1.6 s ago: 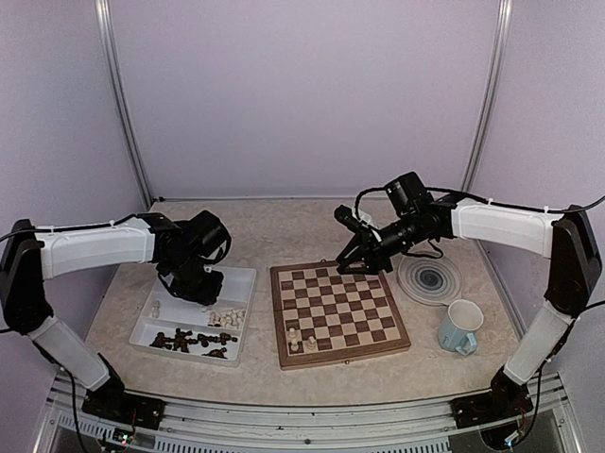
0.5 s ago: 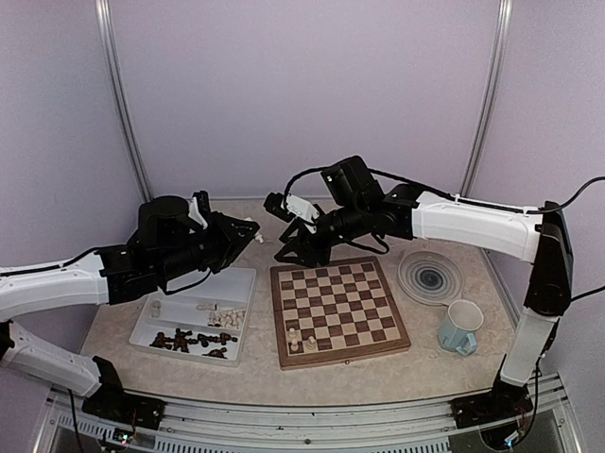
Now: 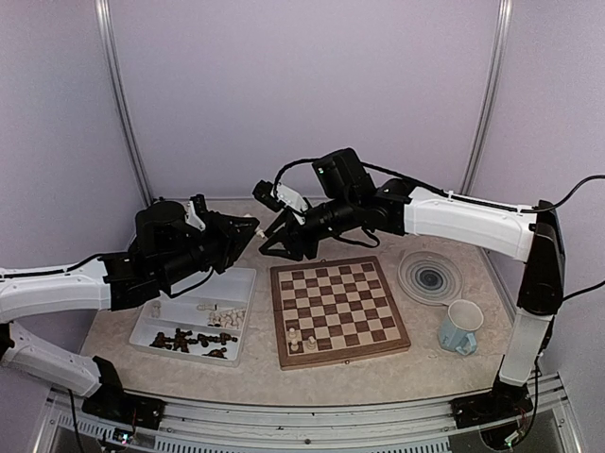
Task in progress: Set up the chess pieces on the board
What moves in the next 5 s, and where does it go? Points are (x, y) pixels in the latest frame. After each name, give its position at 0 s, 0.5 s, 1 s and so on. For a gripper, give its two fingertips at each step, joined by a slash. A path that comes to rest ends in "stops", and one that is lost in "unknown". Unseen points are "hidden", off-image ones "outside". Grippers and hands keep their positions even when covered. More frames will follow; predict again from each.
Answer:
white chess king: (255, 226) (256, 227) (266, 228) (329, 255) (361, 308) (363, 328) (360, 332) (357, 334) stops
robot's left gripper: (255, 227)/(257, 222) (260, 230)/(262, 225) (253, 236)/(262, 220) (201, 216)/(211, 199) (189, 224)/(201, 208) (189, 235)/(201, 219) (190, 242)/(202, 227) (193, 243)/(205, 228) (196, 244)/(208, 230) (198, 246)/(210, 231) (202, 236)/(216, 223)
robot's right gripper: (261, 251)/(266, 237) (260, 243)/(263, 235) (272, 241)/(274, 237) (346, 265)/(345, 259) (377, 314)/(373, 310) (378, 329)/(375, 325) (378, 334)/(371, 325) (373, 336)/(368, 330) (367, 336)/(363, 329) (377, 325)/(370, 309) (371, 328)/(368, 320)

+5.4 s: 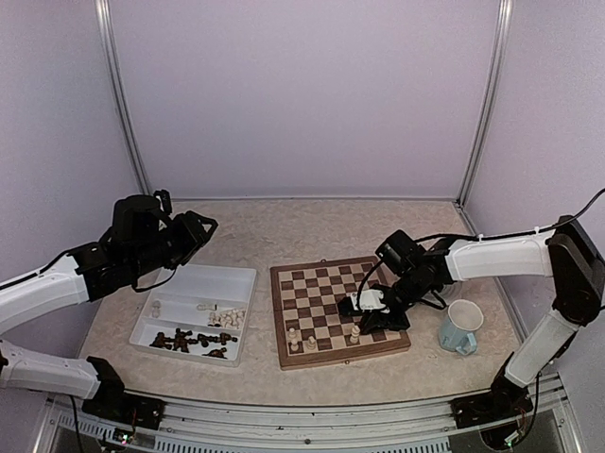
robot's left gripper: (202, 237)/(215, 223) (201, 237)/(214, 224) (201, 243)/(215, 230) (187, 291)/(203, 287) (203, 299)/(217, 293) (212, 318)/(225, 315) (200, 315)/(212, 312) (200, 312)/(213, 310) (199, 307)/(213, 305) (211, 318)/(223, 314) (198, 321)/(211, 317)
robot's right gripper: (363, 333)/(362, 327) (360, 338)/(358, 333) (359, 337)/(357, 332) (373, 317)/(371, 306) (372, 314)/(371, 302) (373, 316)/(372, 304) (374, 317)/(373, 306) (373, 318)/(372, 306) stops

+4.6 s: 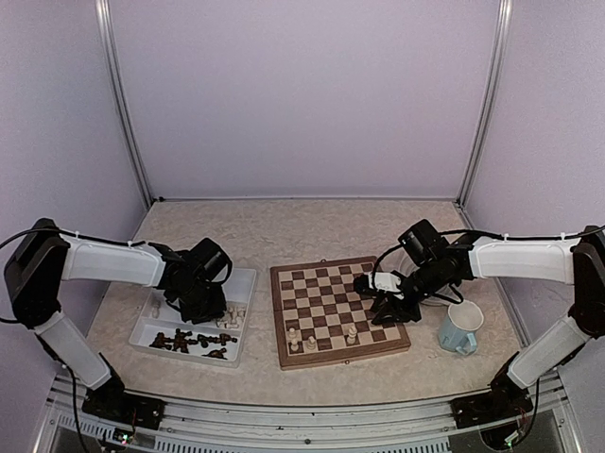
white chess bishop: hidden hidden hidden hidden (265, 287) (276, 283) (279, 286) (282, 289) (285, 292) (300, 277) (344, 280)
robot's left gripper: (210, 318)/(221, 315) (198, 321)/(209, 319) (196, 319)/(203, 318) (217, 300)/(223, 301) (257, 296)/(262, 300) (273, 293)/(278, 299) (279, 297)/(284, 302) (280, 297)/(285, 303) (282, 297)/(287, 303) (283, 287)/(288, 292) (259, 287)/(264, 290)
robot's right gripper: (374, 322)/(373, 311) (374, 323)/(373, 311) (374, 325)/(373, 314) (362, 303)/(362, 293) (311, 254)/(311, 250) (297, 269)/(291, 270) (286, 277)/(281, 277) (284, 280)/(281, 280) (283, 282)/(282, 281) (297, 267)/(297, 266) (341, 251)/(341, 249)

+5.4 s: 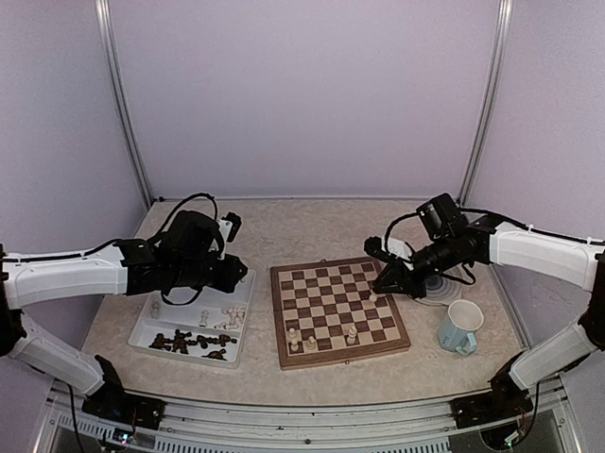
white chess bishop: (374, 295) (376, 330) (374, 336) (370, 335) stops
white chess pawn: (243, 279) (244, 275) (244, 275) (244, 276) (248, 275) (260, 270) (265, 250) (268, 234) (279, 225) (311, 226) (353, 267)
robot's left gripper: (241, 270)/(246, 271) (240, 266)/(245, 266) (241, 266)/(245, 267) (240, 269)/(245, 269) (240, 270)/(245, 270) (257, 263)/(261, 262) (263, 227)/(265, 223) (266, 224)/(268, 220) (268, 224)/(269, 220) (261, 235)/(267, 219) (219, 221)/(230, 206)
robot's right gripper: (375, 289)/(375, 286) (376, 332)/(376, 328) (373, 333)/(373, 330) (367, 333)/(366, 330) (365, 333)/(363, 324) (340, 279)/(340, 264) (291, 239)/(297, 225) (274, 233)/(281, 219) (271, 230)/(274, 225) (286, 228)/(288, 225) (360, 272)/(360, 269)

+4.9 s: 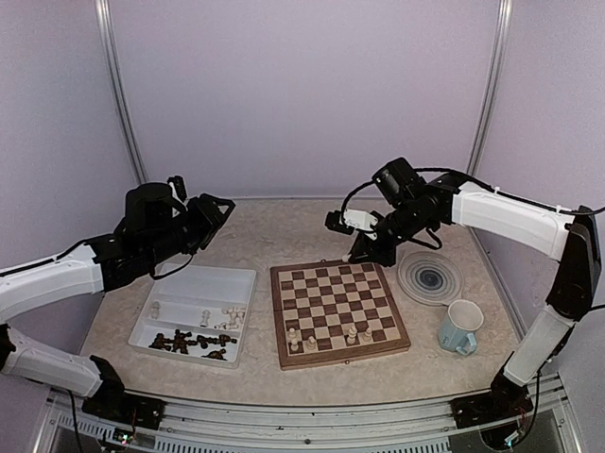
white chess pawn: (347, 258) (377, 306) (384, 318) stops
robot's left gripper: (221, 219)/(232, 204) (211, 228)/(225, 213) (209, 228)/(222, 213) (209, 229)/(222, 215) (207, 260)/(223, 251) (192, 311)/(210, 307) (200, 310)/(213, 308) (200, 308)/(218, 306) (206, 323)/(221, 320) (210, 323)/(220, 320) (203, 321)/(217, 318)
robot's right gripper: (352, 260)/(353, 257) (383, 311)/(383, 308) (391, 319)/(391, 316) (393, 323)/(392, 316) (390, 314)/(389, 302) (383, 296)/(383, 283) (382, 301)/(383, 289) (381, 303)/(382, 292) stops

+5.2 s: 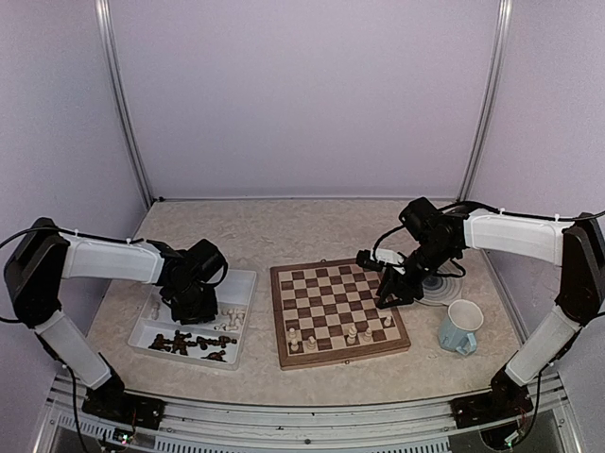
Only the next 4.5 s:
white chess queen: hidden hidden hidden (287, 272) (295, 272) (305, 273) (309, 276) (325, 287) (334, 304) (337, 326)
robot's left gripper: (197, 321)/(210, 319) (197, 321)/(205, 320) (212, 313)/(219, 314) (269, 284)/(275, 288) (291, 284)/(297, 289) (300, 281)/(306, 286) (302, 282)/(308, 287) (286, 281)/(304, 295) (241, 252)/(260, 257) (239, 251)/(257, 253)
robot's right gripper: (379, 306)/(379, 295) (378, 306)/(378, 296) (375, 300)/(376, 290) (345, 240)/(343, 232) (325, 256)/(317, 254) (311, 268)/(306, 267) (308, 269)/(307, 269) (315, 271)/(314, 270) (345, 307)/(344, 303) (337, 327)/(336, 323)

